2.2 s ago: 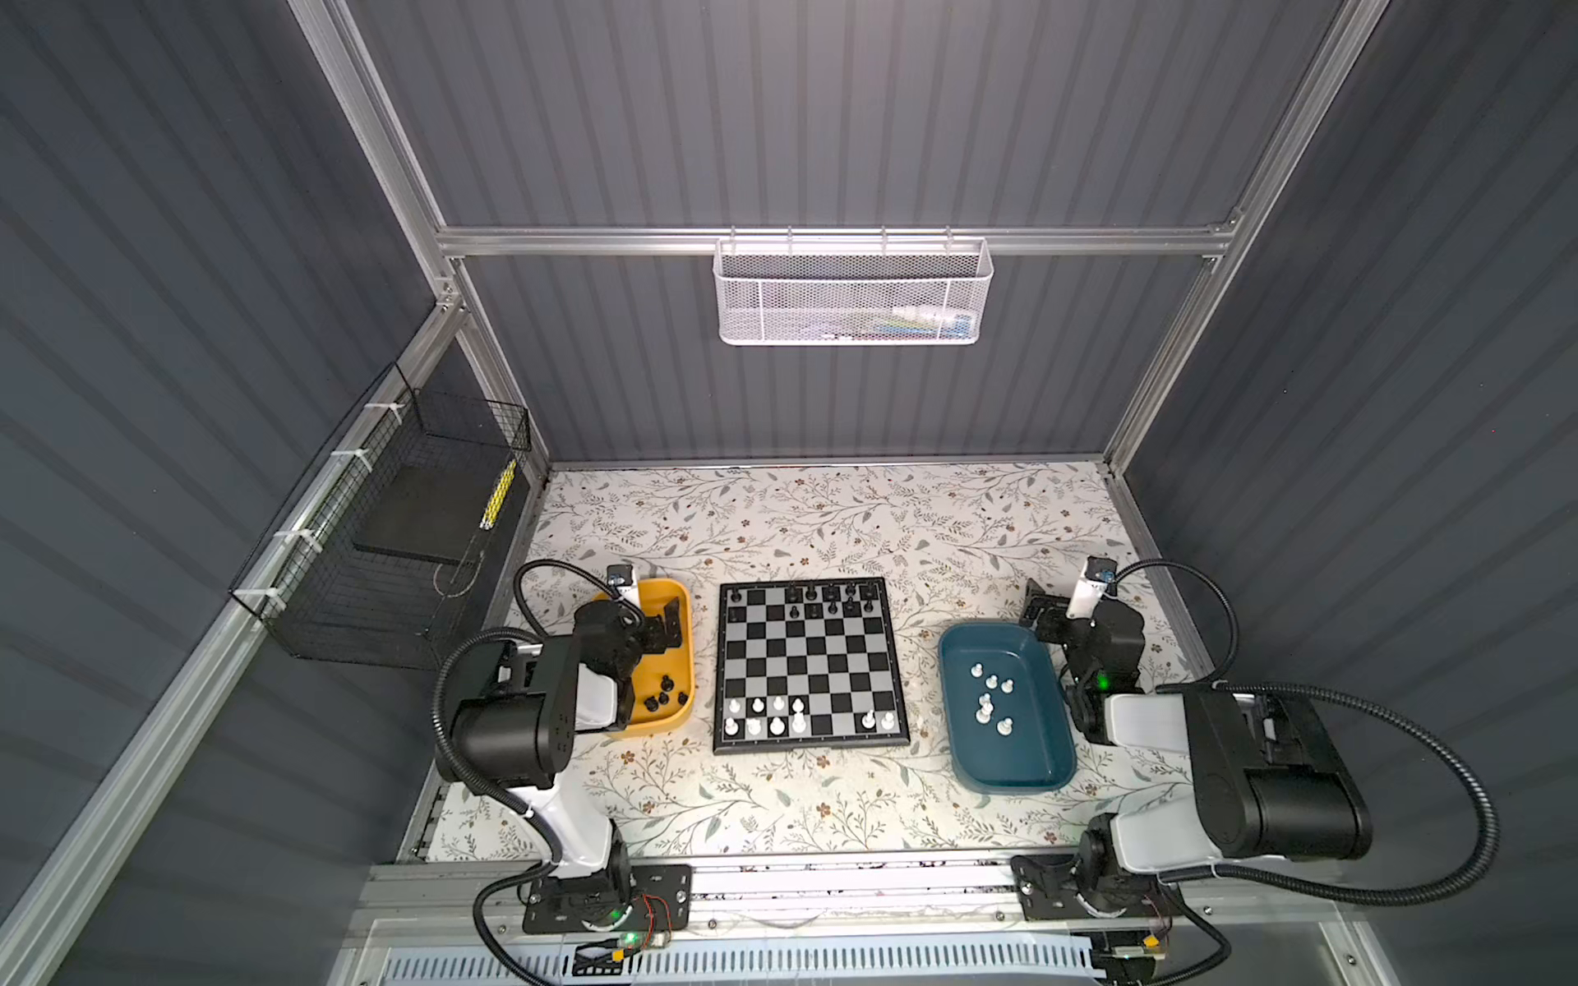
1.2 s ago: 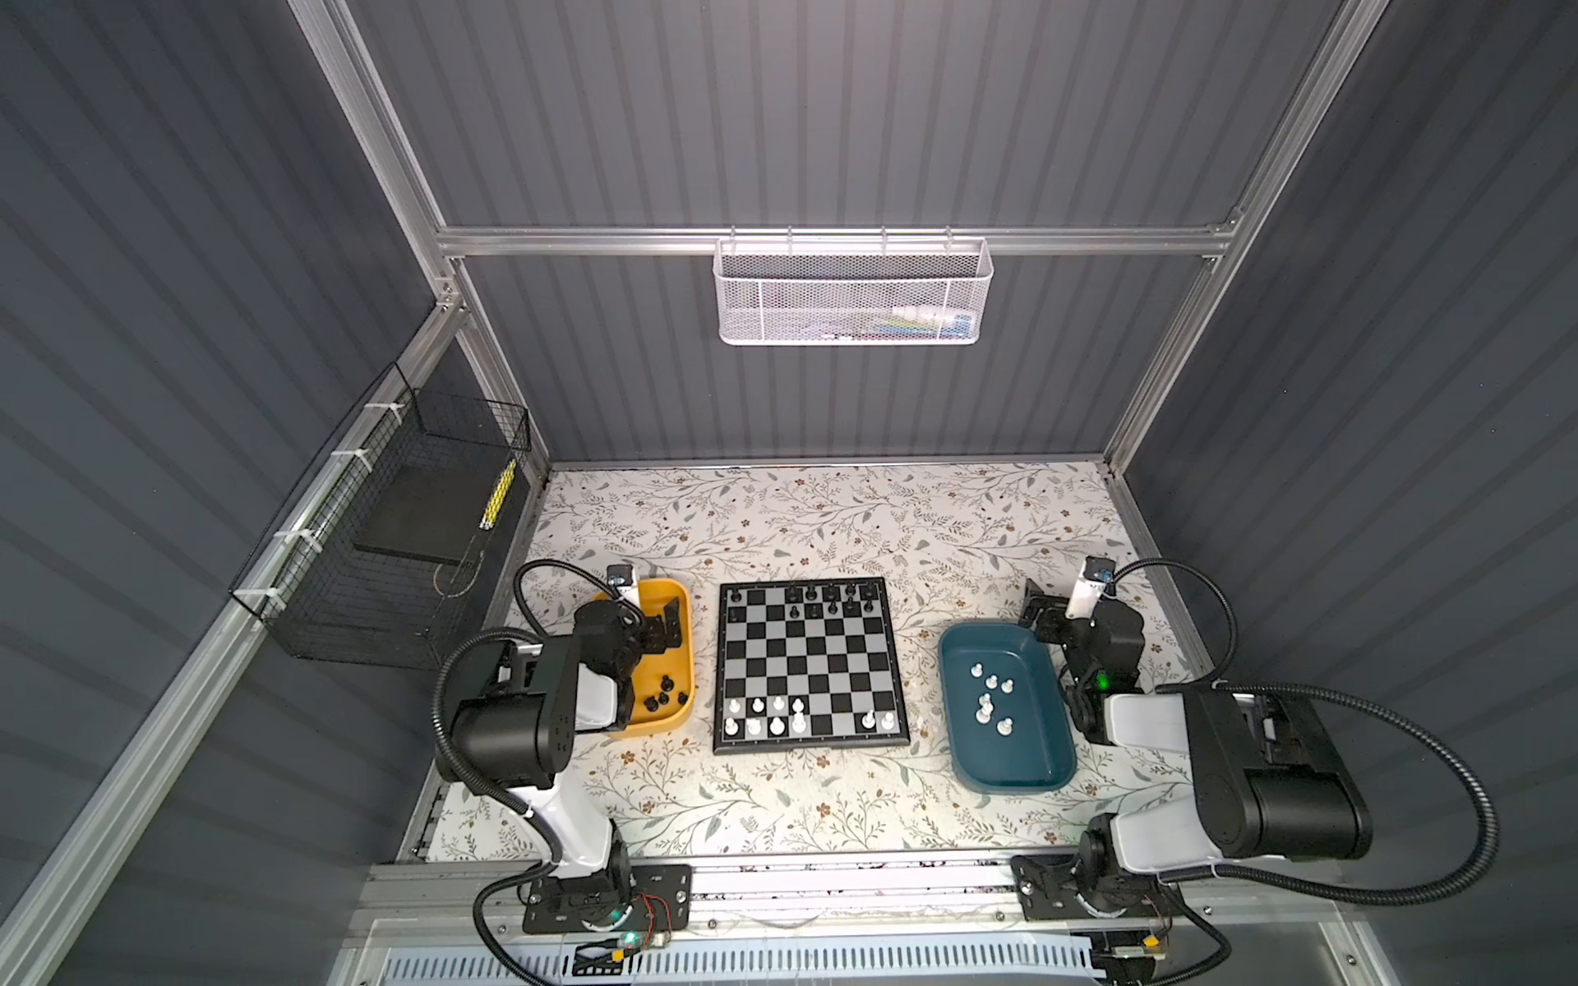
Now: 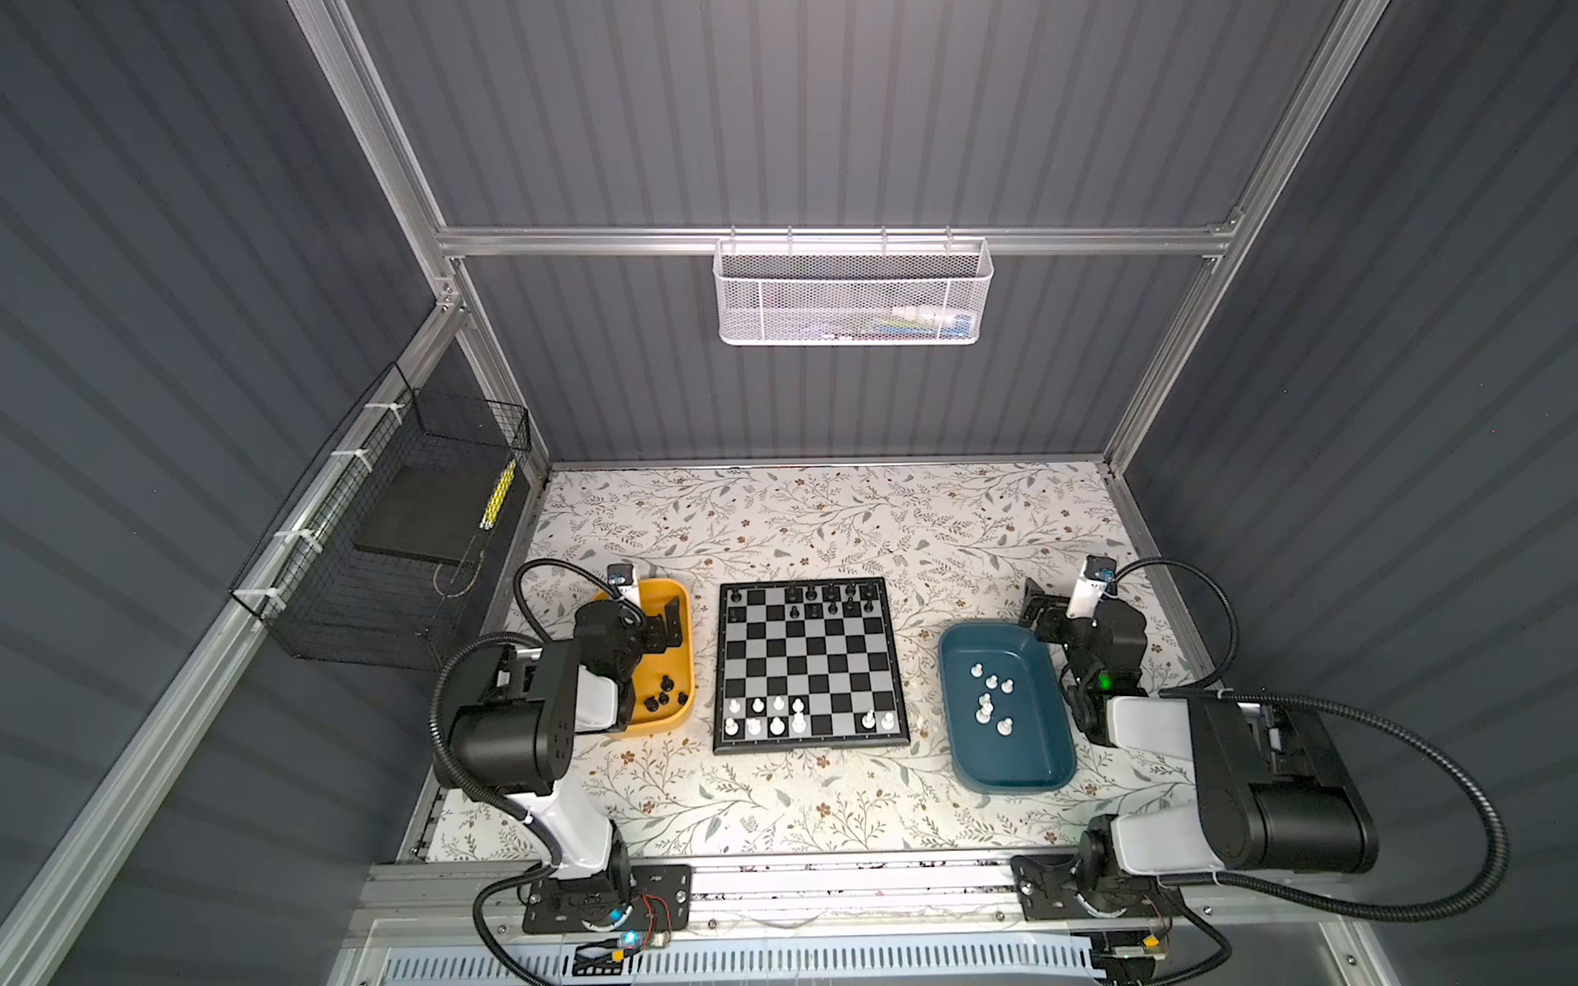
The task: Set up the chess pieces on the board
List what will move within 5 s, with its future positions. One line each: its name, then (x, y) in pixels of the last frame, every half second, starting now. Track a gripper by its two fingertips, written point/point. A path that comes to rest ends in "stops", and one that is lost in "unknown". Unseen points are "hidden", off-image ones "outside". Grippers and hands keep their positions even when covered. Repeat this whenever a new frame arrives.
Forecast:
robot's left gripper: (621, 600)/(677, 599) (623, 586)/(679, 587) (625, 573)/(681, 578) (621, 542)/(678, 556) (619, 524)/(678, 543) (651, 523)/(705, 550) (650, 541)/(704, 565) stops
robot's right gripper: (1027, 582)/(1085, 589) (1043, 572)/(1104, 581) (1072, 572)/(1133, 595) (1061, 561)/(1120, 585) (1001, 601)/(1050, 613) (1003, 624)/(1037, 635) (999, 670)/(1032, 680) (995, 688)/(1024, 695) (982, 709)/(1008, 716) stops

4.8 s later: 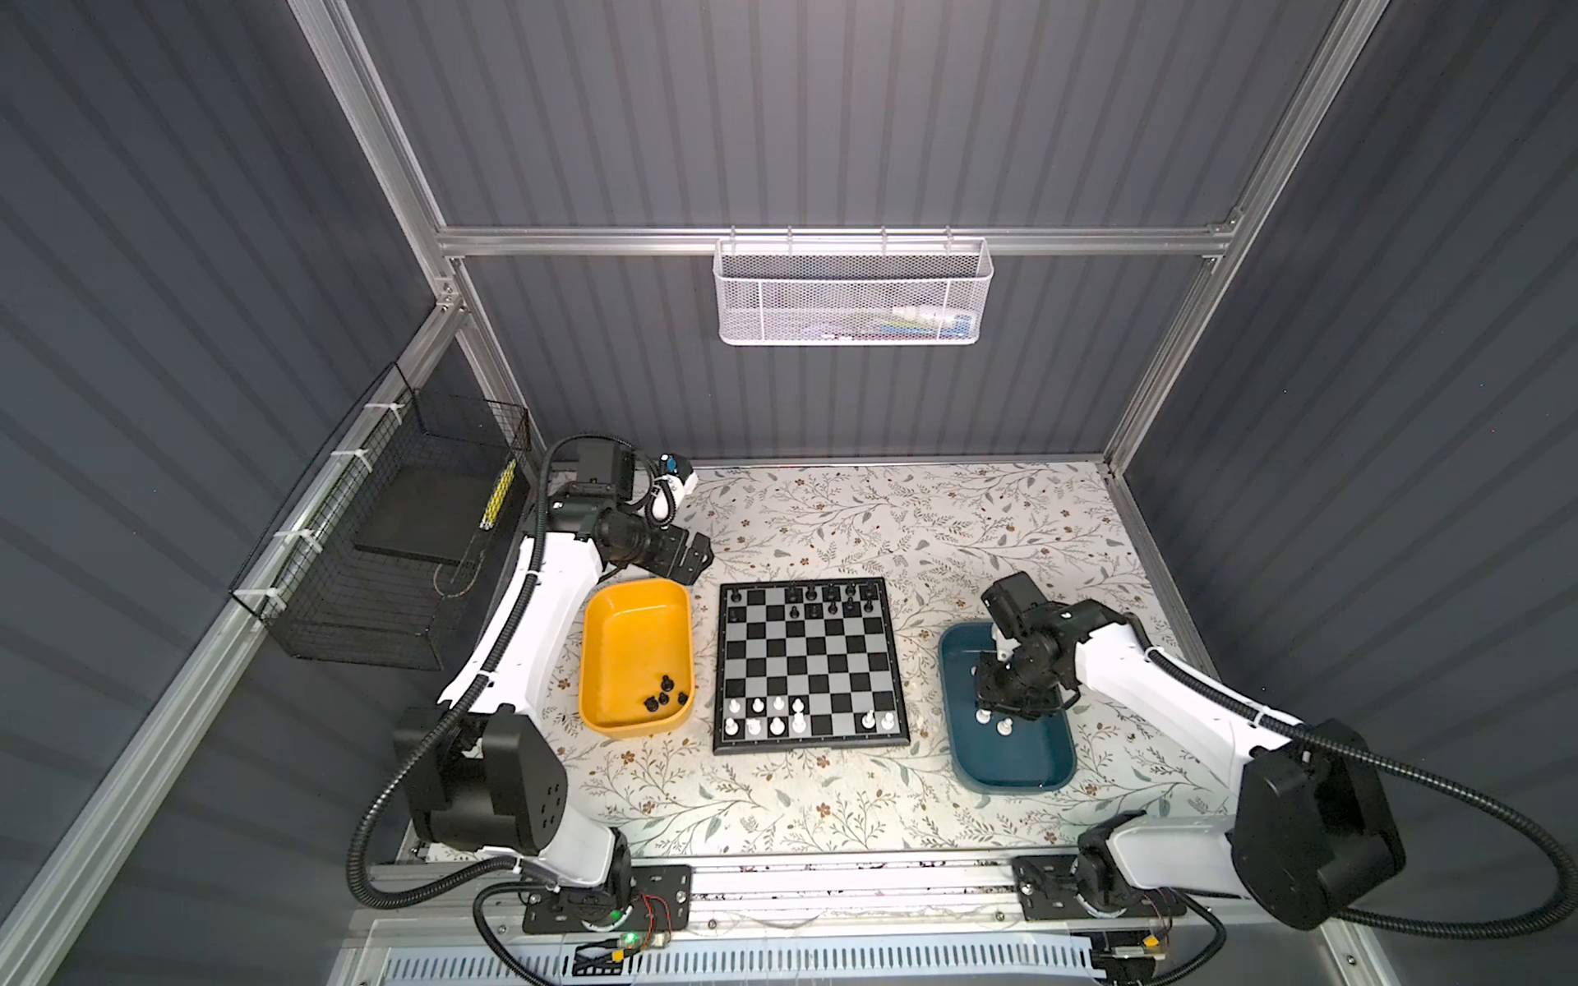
robot's right gripper: (978, 705)/(998, 709) (978, 705)/(996, 709) (977, 706)/(993, 709) (977, 707)/(991, 709) (978, 706)/(991, 708) (980, 705)/(989, 707) (981, 701)/(989, 702) (984, 699)/(993, 700) (980, 681)/(989, 681) (948, 662)/(958, 661) (898, 665)/(907, 664)

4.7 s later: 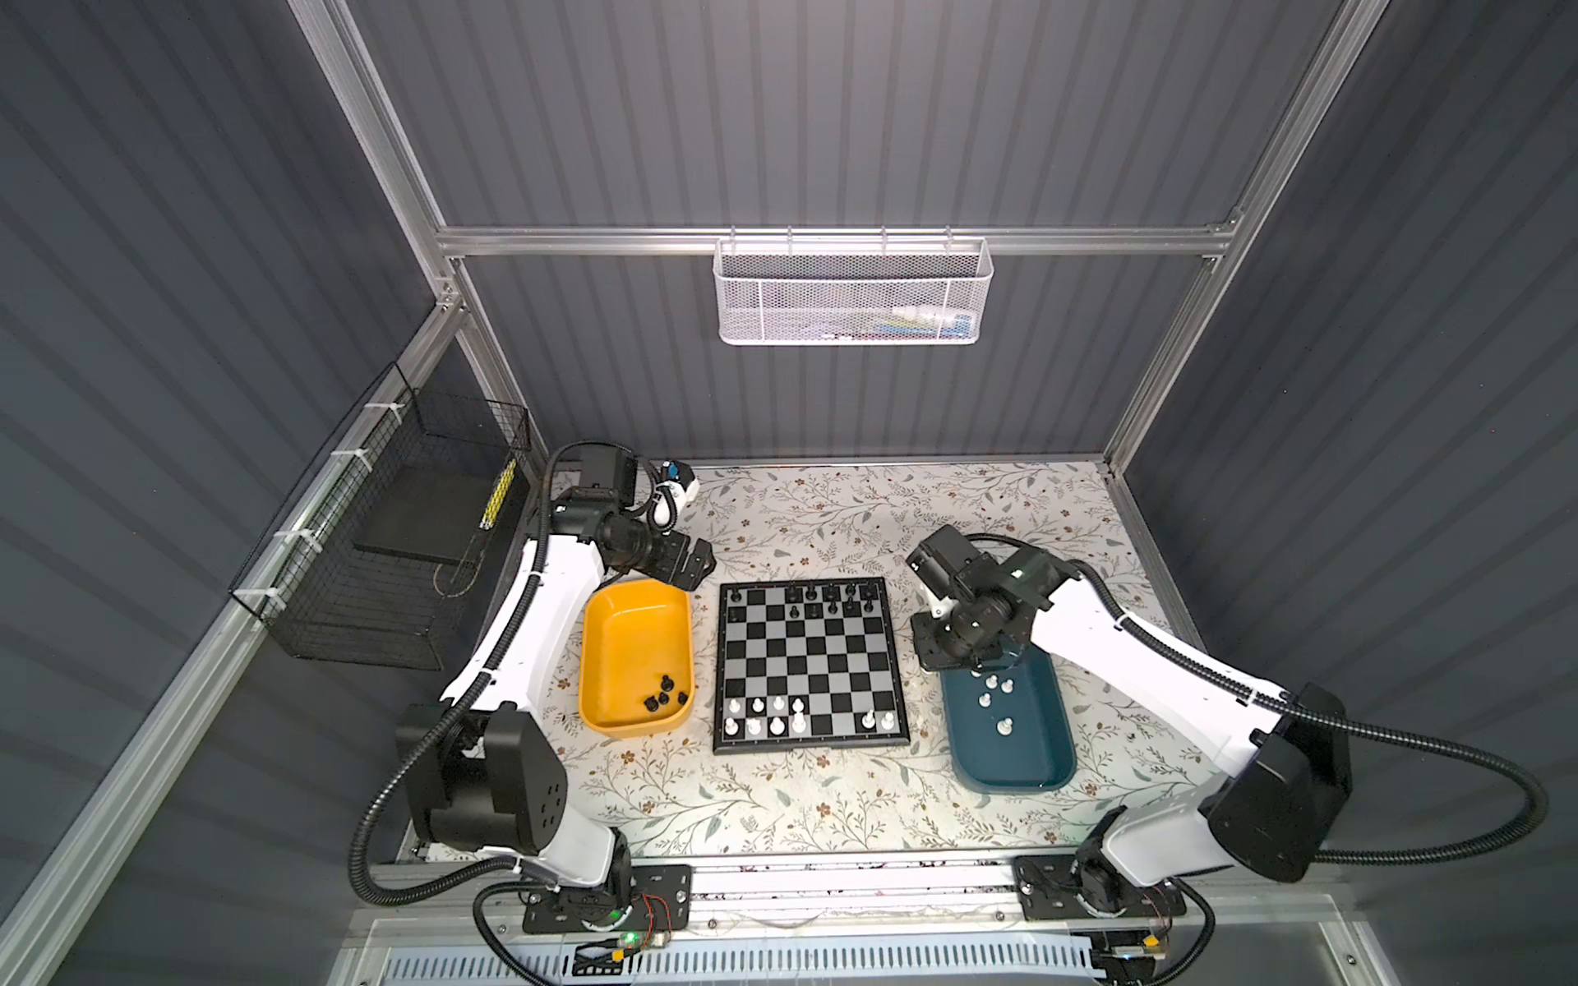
robot's right gripper: (926, 658)/(935, 657) (881, 675)/(890, 673) (844, 692)/(853, 689) (827, 704)/(836, 702) (820, 708)/(828, 705) stops

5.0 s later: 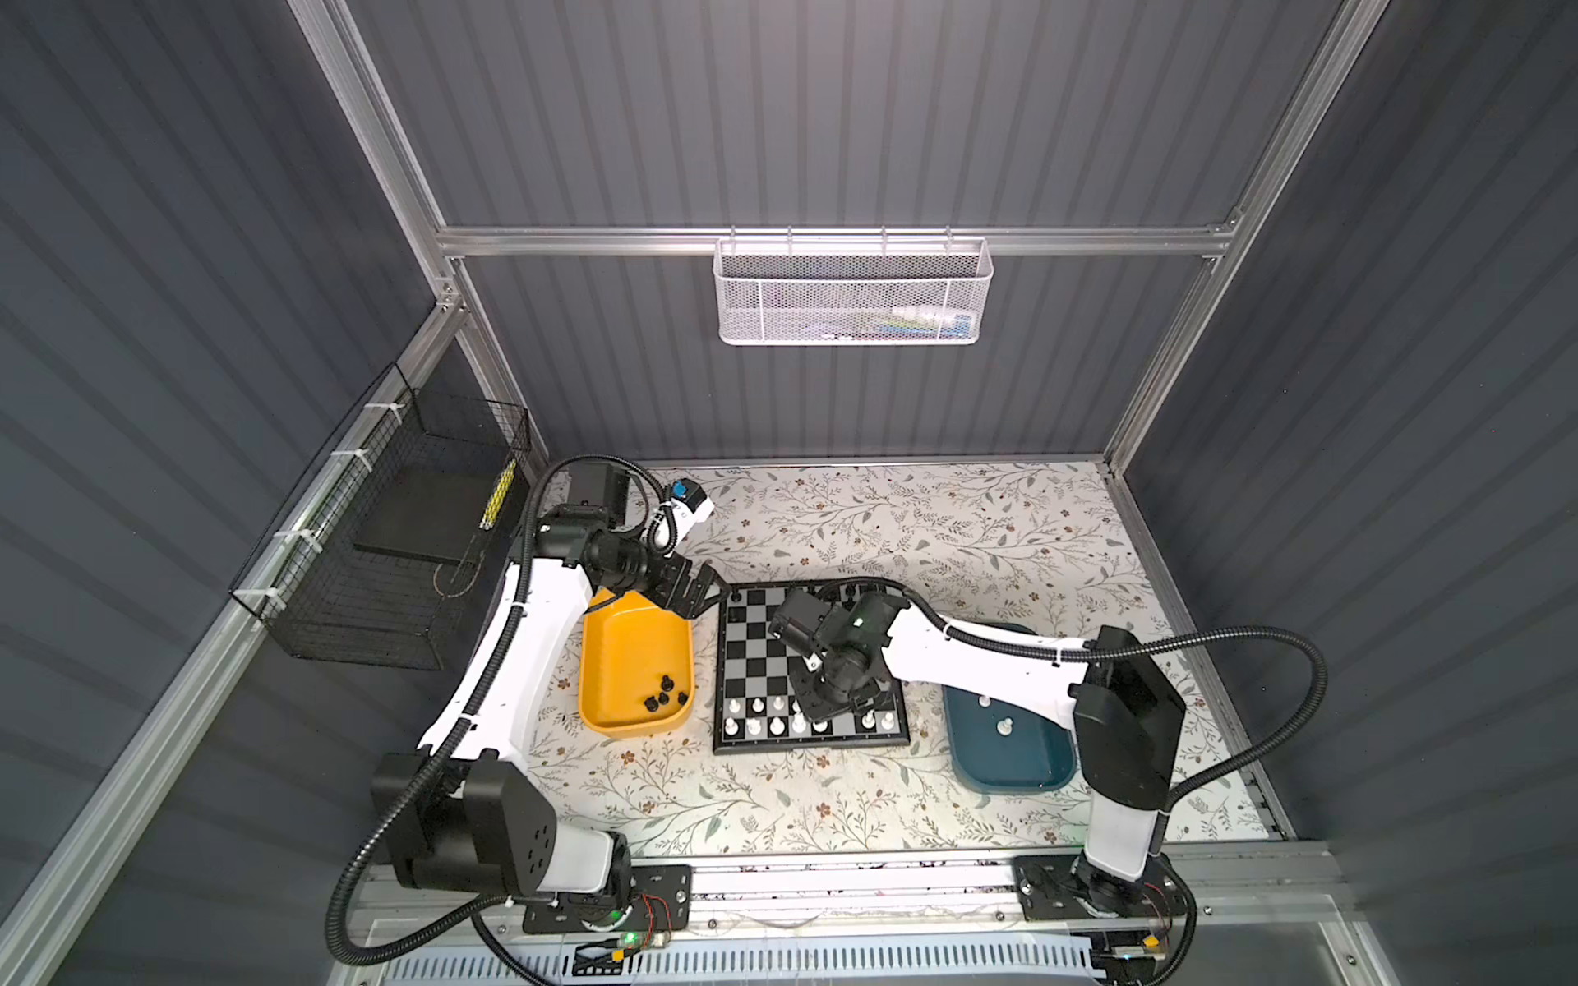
robot's left gripper: (682, 565)/(728, 593) (682, 558)/(727, 587) (691, 560)/(734, 590) (698, 564)/(738, 595) (710, 571)/(746, 601) stops
robot's right gripper: (810, 711)/(827, 705) (885, 669)/(902, 666) (992, 697)/(1011, 700) (1003, 705)/(1021, 710) (1005, 713)/(1023, 718) (1002, 717)/(1018, 722) stops

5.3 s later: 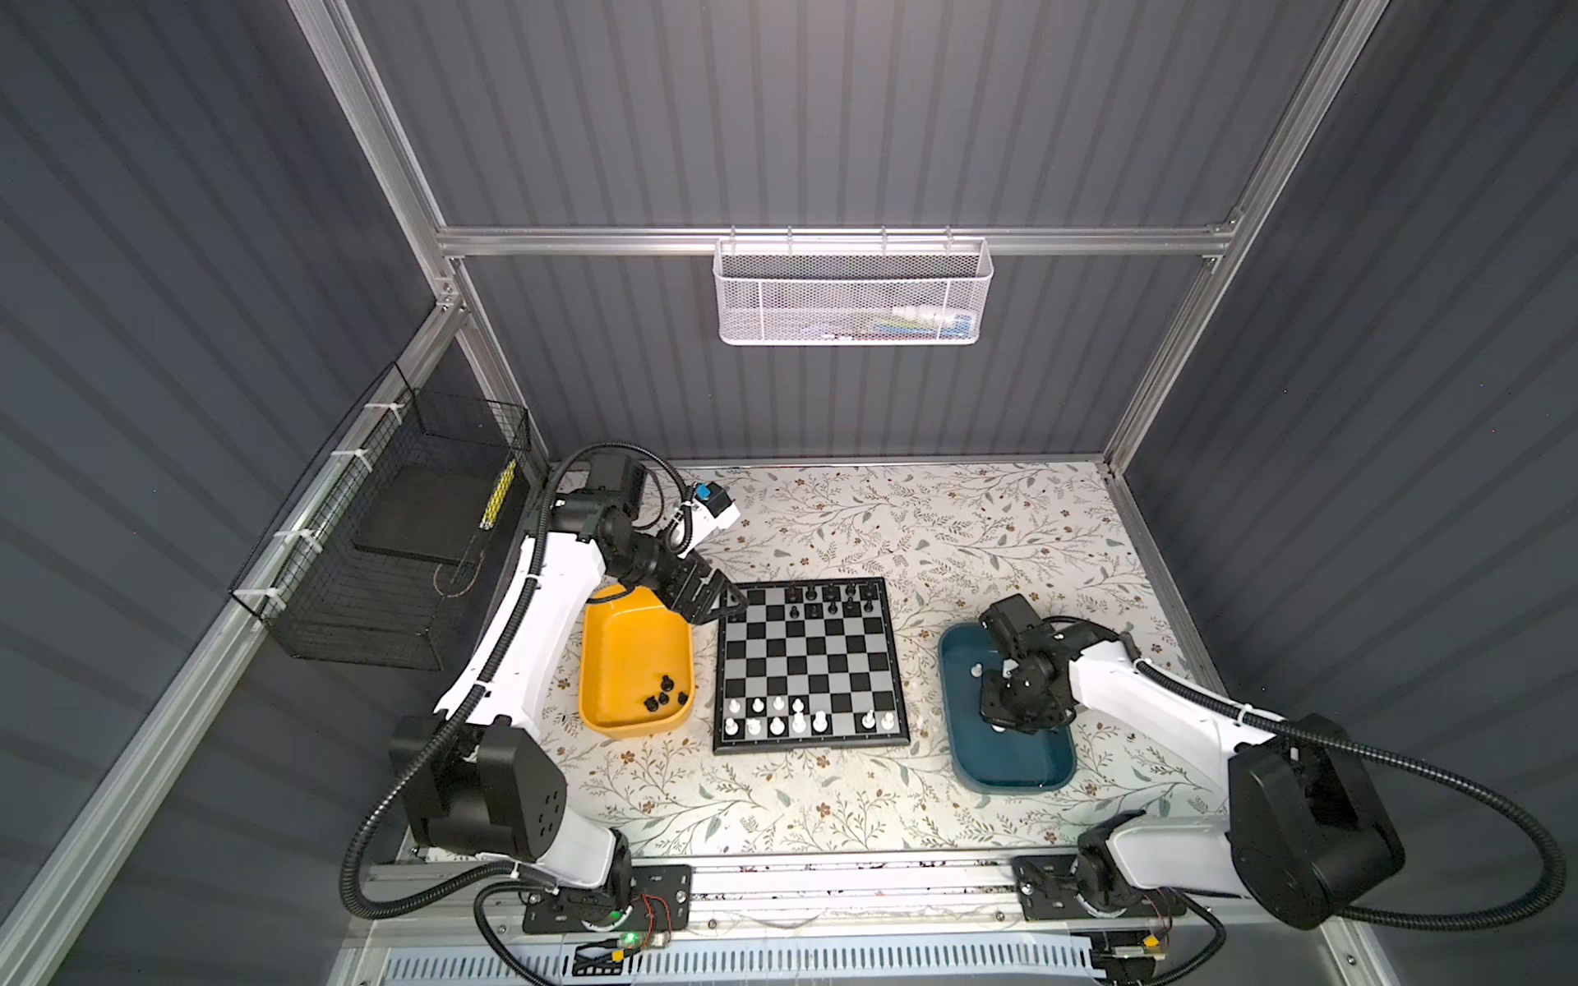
robot's right gripper: (998, 719)/(1004, 721) (989, 709)/(997, 710) (973, 690)/(981, 691) (940, 676)/(947, 676) (889, 678)/(896, 677) (856, 699)/(863, 697) (845, 704)/(853, 703) (841, 708)/(849, 707) (839, 714)/(847, 712) stops

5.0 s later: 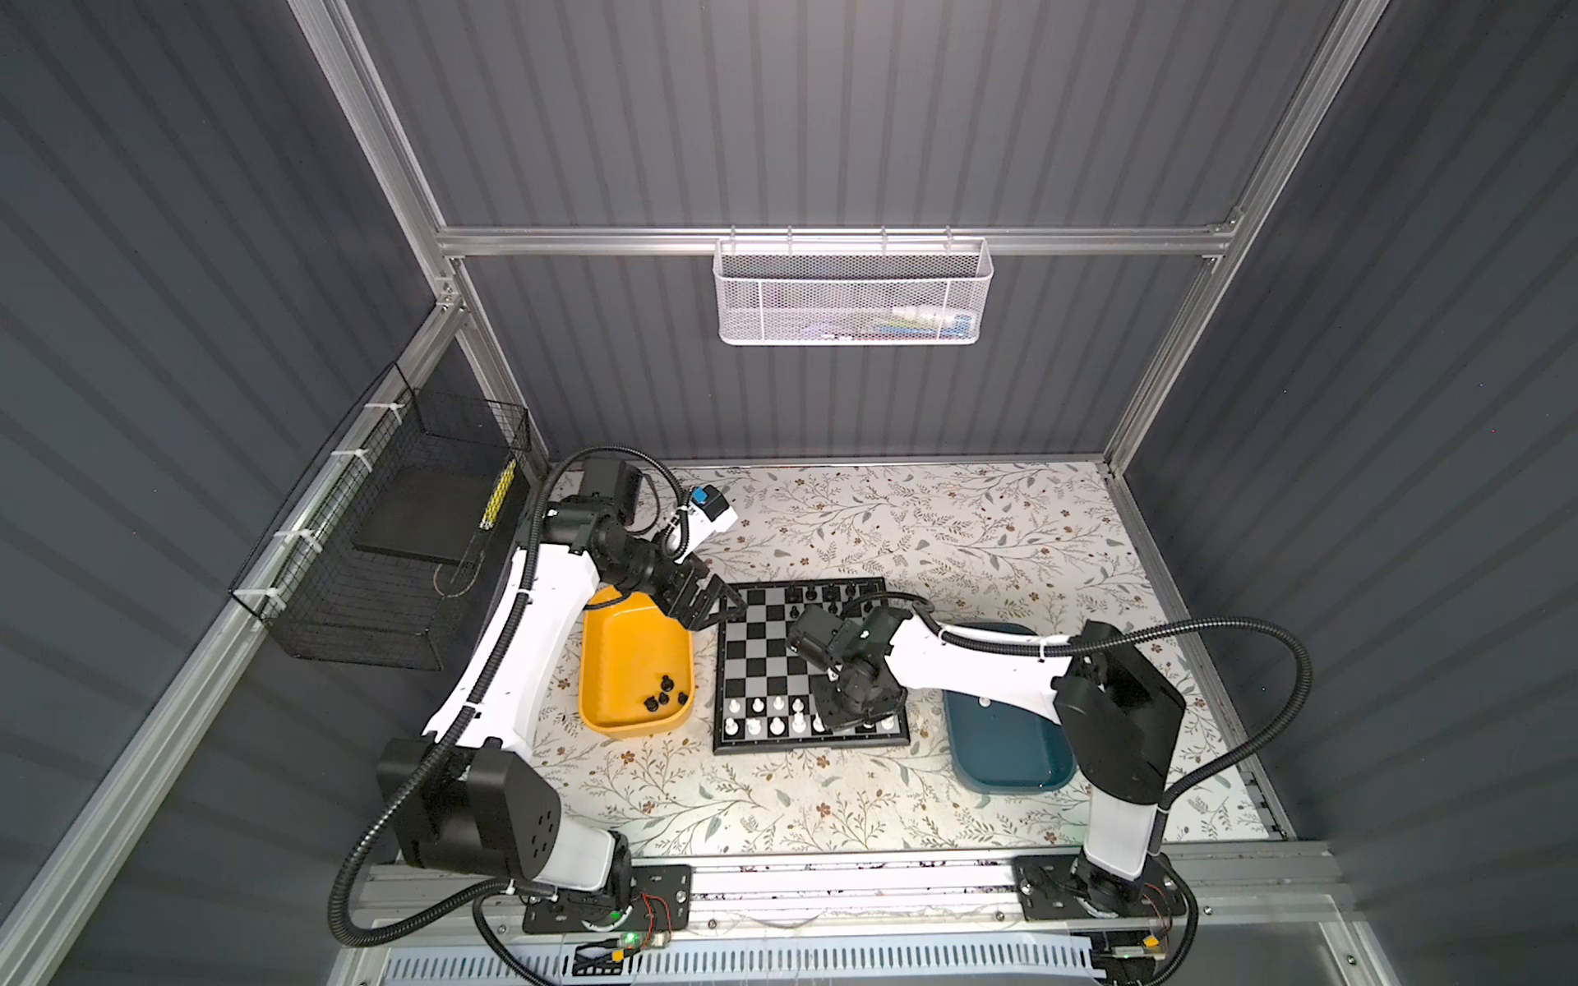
robot's right gripper: (836, 720)/(849, 717) (837, 719)/(851, 715) (837, 693)/(853, 689) (958, 644)/(972, 644) (990, 675)/(1004, 677) (987, 682)/(1000, 684) (981, 686)/(996, 689) stops

